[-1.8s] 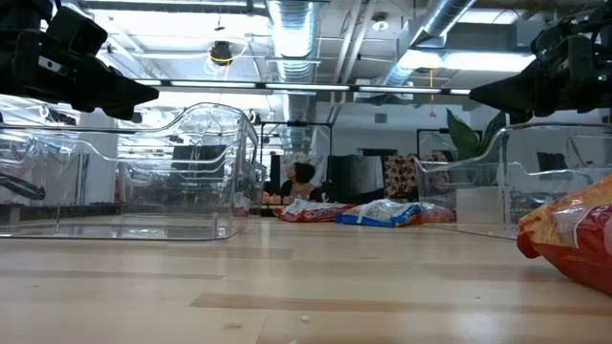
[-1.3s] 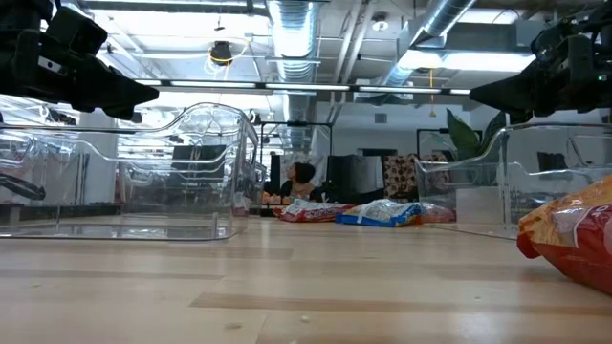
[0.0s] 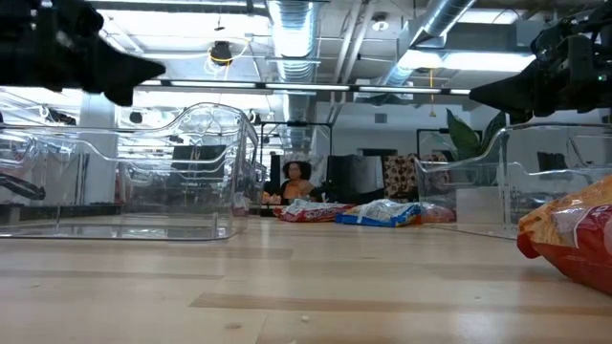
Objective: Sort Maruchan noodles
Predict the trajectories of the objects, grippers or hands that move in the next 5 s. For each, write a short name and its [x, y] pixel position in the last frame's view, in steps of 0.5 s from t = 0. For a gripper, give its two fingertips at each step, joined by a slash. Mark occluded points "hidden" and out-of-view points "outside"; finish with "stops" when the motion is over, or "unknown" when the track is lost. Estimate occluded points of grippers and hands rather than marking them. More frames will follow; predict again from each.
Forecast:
robot's left gripper: [164, 68]/[164, 68] [212, 94]/[214, 87] [298, 130]/[302, 124] [324, 180]/[332, 178] [316, 202]/[324, 203] [308, 205]/[317, 208] [309, 214]/[312, 217] [320, 199]/[320, 199] [345, 184]/[345, 184] [335, 188]/[336, 188] [326, 189]/[328, 191]

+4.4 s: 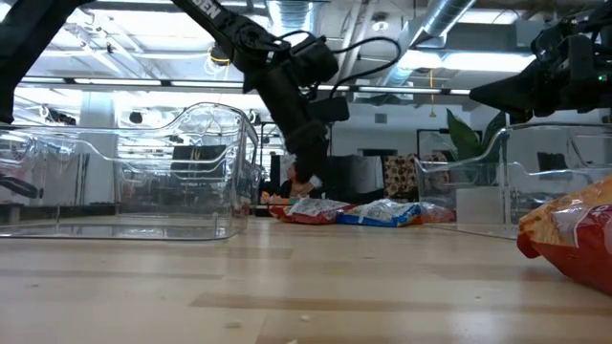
red and orange noodle packet: [311, 211] [311, 211] [310, 211] [308, 211] [308, 205] [311, 168] [294, 130] [295, 162] [297, 193] [298, 212] [301, 213]
robot's left gripper: [336, 188]/[336, 189] [330, 187]/[331, 189] [319, 203]/[322, 206] [307, 216]/[307, 217] [314, 200]/[314, 200] [326, 154]/[326, 154] [288, 91]/[288, 91] [204, 86]/[204, 86] [255, 102]/[255, 102] [306, 160]/[305, 167] [311, 183]/[311, 191]

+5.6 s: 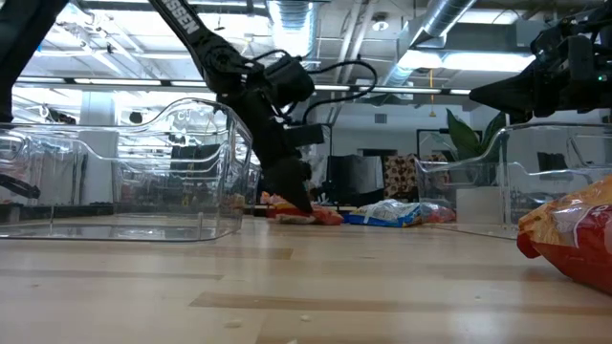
red and orange noodle packet: [304, 214] [279, 165] [255, 115] [186, 131] [165, 154] [160, 176] [157, 204] stops
robot's left gripper: [305, 211]/[305, 219] [300, 215]/[300, 216] [296, 92]/[296, 92] [192, 119]/[192, 119] [174, 146]/[174, 146] [171, 142]/[168, 148] [225, 78]/[224, 71] [241, 52]/[234, 42] [238, 66]/[232, 57] [238, 70]/[235, 61] [231, 87]/[228, 79]
robot's right gripper: [471, 98]/[470, 100] [471, 98]/[470, 99] [471, 98]/[470, 99] [471, 98]/[470, 99] [471, 98]/[470, 99] [471, 98]/[470, 100] [471, 98]/[470, 99] [471, 97]/[470, 99] [487, 19]/[485, 24] outside/[447, 1] outside/[532, 5]

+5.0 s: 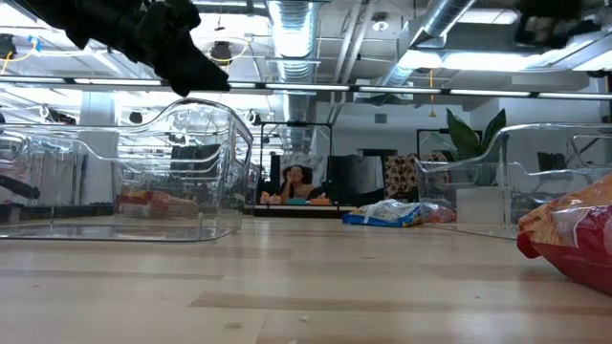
red and orange noodle packet: [585, 235] [585, 235] [570, 234] [549, 232] [498, 141] [411, 86] [314, 92] [265, 120] [229, 155] [193, 189] [185, 196]
robot's left gripper: [231, 87]/[228, 79] [226, 96]/[224, 86] [226, 97]/[225, 88] [226, 98]/[226, 89] [226, 98]/[226, 89] [242, 43]/[238, 28] outside outside outside outside outside
robot's right gripper: outside/[532, 5] outside outside outside [501, 26]/[501, 27] [375, 11]/[375, 11] [310, 39]/[310, 39] [259, 60]/[259, 60] [235, 87]/[236, 89] [238, 90]/[246, 97] [312, 118]/[319, 123]

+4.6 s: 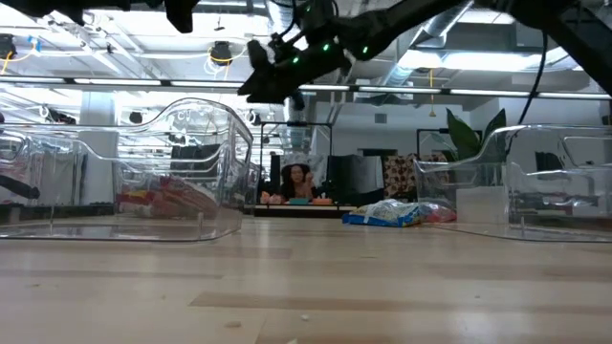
robot's left gripper: outside outside [231, 36]/[225, 20] [202, 3]/outside outside outside outside outside outside outside outside
robot's right gripper: [243, 88]/[252, 96] [330, 122]/[337, 127] [367, 51]/[366, 67] [369, 36]/[367, 53] [364, 46]/[364, 62] [362, 55]/[363, 71] [358, 76]/[360, 91] [354, 101]/[356, 114] stops

